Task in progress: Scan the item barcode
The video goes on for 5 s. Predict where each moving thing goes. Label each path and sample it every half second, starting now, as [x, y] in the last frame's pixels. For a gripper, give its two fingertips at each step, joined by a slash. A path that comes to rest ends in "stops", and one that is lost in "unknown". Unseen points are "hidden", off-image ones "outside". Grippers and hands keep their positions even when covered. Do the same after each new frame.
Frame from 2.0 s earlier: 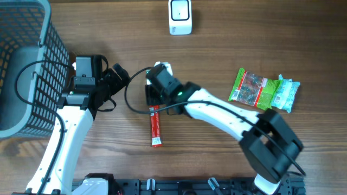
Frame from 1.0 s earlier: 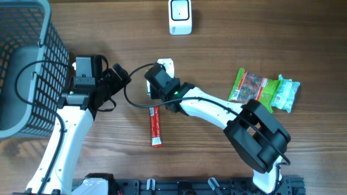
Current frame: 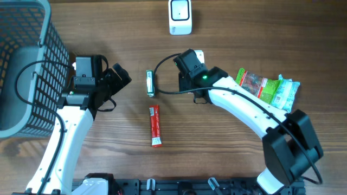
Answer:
robot's right gripper: [189, 80]/[193, 79] [195, 85]/[201, 84] [188, 87]/[201, 85] [195, 78]/[207, 77] [191, 78]/[207, 76] [197, 80]/[206, 79] [195, 85]/[202, 85] [195, 88]/[199, 88] [204, 82]/[204, 82] [237, 48]/[238, 48] outside

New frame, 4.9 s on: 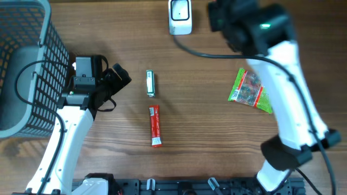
robot's right gripper: [224, 1]/[225, 1] outside [185, 0]/outside [182, 7]/[183, 7] [183, 9]/[184, 8] [222, 35]/[223, 35] [249, 72]/[250, 72] [249, 79]/[263, 80] [235, 71]/[252, 73] [164, 76]/[178, 73] [142, 78]/[161, 74]

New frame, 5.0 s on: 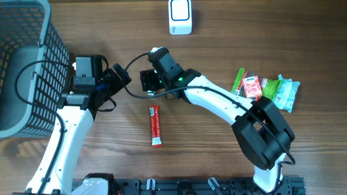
slim green and white box: [150, 83] [150, 83] [150, 83] [150, 83] [150, 83] [150, 83] [150, 83] [157, 83] [163, 82] hidden hidden
robot's left gripper: [105, 90]/[126, 73] [105, 90]/[126, 73] [105, 90]/[126, 73] [105, 88]/[126, 72] [79, 91]/[94, 68] [89, 91]/[106, 70] [91, 92]/[110, 73] stops
robot's right gripper: [142, 78]/[161, 74] [145, 82]/[160, 79] [144, 80]/[158, 77] [149, 77]/[163, 74] [139, 82]/[154, 78] [143, 82]/[155, 78] [144, 82]/[155, 78] [155, 81]/[163, 79] [165, 75]/[181, 76] [157, 81]/[172, 85] [165, 81]/[172, 82]

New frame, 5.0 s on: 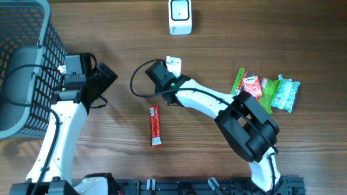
slim green and white box: hidden hidden [188, 84] [188, 84] [187, 84] [186, 84] [186, 84] hidden hidden [197, 77] hidden
robot's right gripper: [165, 81]/[172, 82] [177, 78]/[181, 78] [182, 84]/[193, 79] [193, 78]/[193, 78] [190, 91]/[191, 91] [190, 92]/[191, 91] [182, 86]/[192, 81] [188, 88]/[191, 86] [202, 75]/[205, 74] [199, 80]/[202, 78] [189, 87]/[195, 83]

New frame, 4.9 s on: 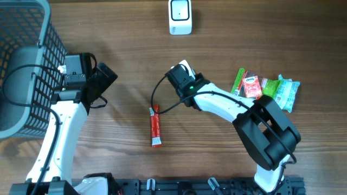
slim green and white box: hidden hidden [213, 69] [213, 70] [213, 71] [214, 72] [214, 72] [208, 77] stops
robot's right gripper: [193, 84]/[197, 82] [189, 85]/[193, 84] [214, 74]/[217, 73] [210, 79]/[218, 74] [202, 69]/[213, 65] [222, 65]/[225, 65] [211, 66]/[218, 66] [199, 73]/[207, 71] [202, 81]/[215, 75] [205, 81]/[214, 75] [209, 85]/[217, 81]

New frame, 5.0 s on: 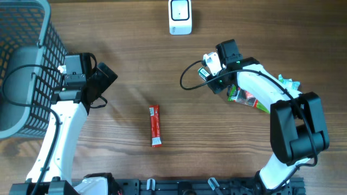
slim green and white box: [209, 79] [212, 77] hidden hidden [202, 84] [201, 84] [201, 84] [203, 79] [210, 56] [217, 33] hidden
robot's right gripper: [209, 85]/[217, 81] [214, 83]/[219, 81] [218, 80]/[222, 78] [206, 90]/[210, 87] [196, 93]/[205, 88] [204, 90]/[220, 83] [200, 93]/[211, 88] [202, 92]/[208, 89] [205, 89]/[210, 86] [213, 55]/[220, 53] [206, 19]/[212, 16]

